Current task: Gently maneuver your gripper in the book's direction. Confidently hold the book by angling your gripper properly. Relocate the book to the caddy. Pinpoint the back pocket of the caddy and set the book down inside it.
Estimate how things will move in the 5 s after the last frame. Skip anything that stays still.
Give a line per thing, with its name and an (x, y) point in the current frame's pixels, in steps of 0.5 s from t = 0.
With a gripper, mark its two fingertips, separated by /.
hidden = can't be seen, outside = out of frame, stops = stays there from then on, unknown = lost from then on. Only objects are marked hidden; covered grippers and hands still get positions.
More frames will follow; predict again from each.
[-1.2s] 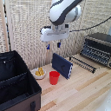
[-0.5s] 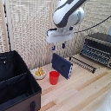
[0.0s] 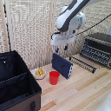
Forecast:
dark blue book: (62, 66) (62, 66) (62, 66) (62, 66) (62, 66) (61, 65) (61, 61) (63, 54) (65, 45) (66, 35) (68, 26)
gripper: (66, 50)/(58, 52) (65, 54)/(58, 56) (66, 59)/(58, 61) (65, 62)/(59, 63) (62, 63)/(59, 63) (61, 63)/(58, 63) (62, 59)/(58, 59) (64, 52)/(60, 52) (65, 43)/(62, 44) (66, 34)/(62, 35) (69, 23)/(65, 24)

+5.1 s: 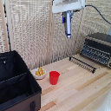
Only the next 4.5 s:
dark blue book: (68, 24) (59, 27) (50, 30) (43, 28) (36, 25) (30, 23) (23, 28) (16, 34) (9, 38) (4, 46)
gripper: (68, 22)/(64, 23) (62, 25)/(59, 25) (54, 28)/(51, 28) (47, 26)/(45, 25) (41, 20)/(39, 20) (34, 21)/(33, 20) (27, 25)/(25, 24) (20, 30)/(19, 29) (13, 34)/(11, 32) (5, 42)/(4, 40)

